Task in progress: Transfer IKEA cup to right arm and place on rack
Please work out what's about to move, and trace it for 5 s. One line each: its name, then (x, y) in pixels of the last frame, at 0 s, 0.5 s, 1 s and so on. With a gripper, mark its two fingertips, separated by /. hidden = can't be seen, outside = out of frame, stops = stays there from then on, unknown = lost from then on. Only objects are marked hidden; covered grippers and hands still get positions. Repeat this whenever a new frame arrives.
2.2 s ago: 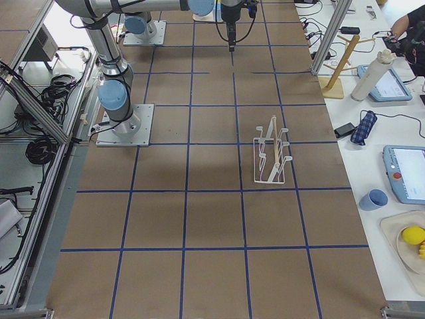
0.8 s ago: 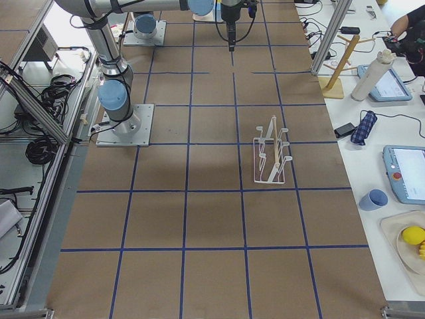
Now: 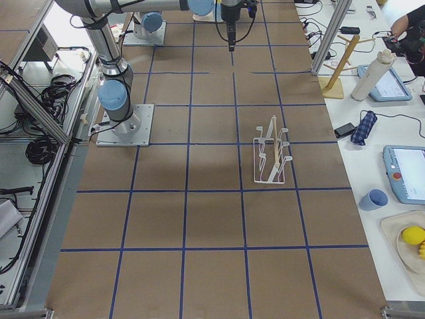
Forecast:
right gripper: (232, 52)/(232, 48) (232, 52)/(232, 48) (232, 52)/(232, 48) (232, 52)/(232, 48) (232, 52)/(232, 48) (233, 52)/(233, 48) (235, 54)/(234, 50) (236, 57)/(235, 53) (233, 63)/(235, 60) (227, 70)/(231, 67) (220, 69)/(226, 66)

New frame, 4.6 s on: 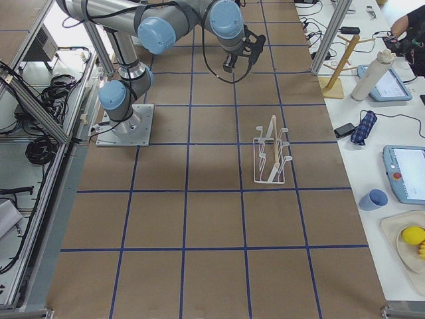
right gripper: (226, 71)/(230, 68) (219, 68)/(225, 65) (214, 60)/(222, 58) (213, 50)/(223, 49) (215, 42)/(226, 42) (218, 39)/(229, 39) (220, 35)/(231, 35) (219, 29)/(231, 29) (219, 25)/(230, 25) stops

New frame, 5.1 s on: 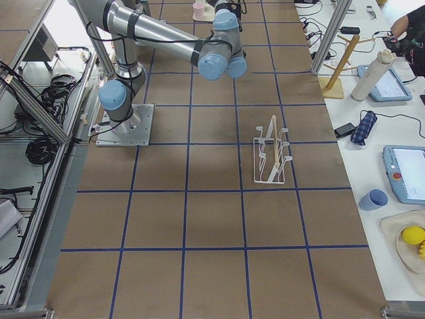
light blue cup: (224, 19) (224, 19) (224, 19) (224, 19) hidden hidden hidden hidden (253, 115) (255, 120) (258, 128)
right gripper: (219, 21)/(230, 21) (220, 21)/(229, 21) (220, 21)/(229, 21) (220, 21)/(229, 21) (223, 33)/(231, 31) (225, 45)/(233, 42) (231, 62)/(237, 58) (241, 85)/(245, 80) (251, 109)/(253, 102) (257, 122)/(257, 114) (260, 129)/(261, 121)

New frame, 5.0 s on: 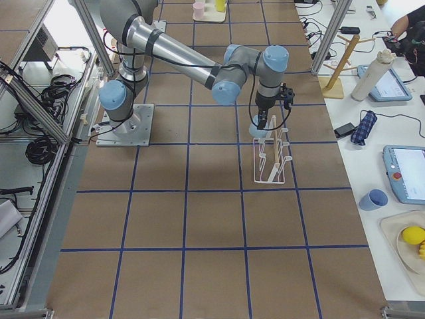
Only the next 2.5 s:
right gripper: (260, 130)/(261, 122) (257, 117)/(258, 110) (255, 104)/(255, 98) (250, 90)/(250, 84) (238, 69)/(239, 64) (227, 48)/(227, 44)

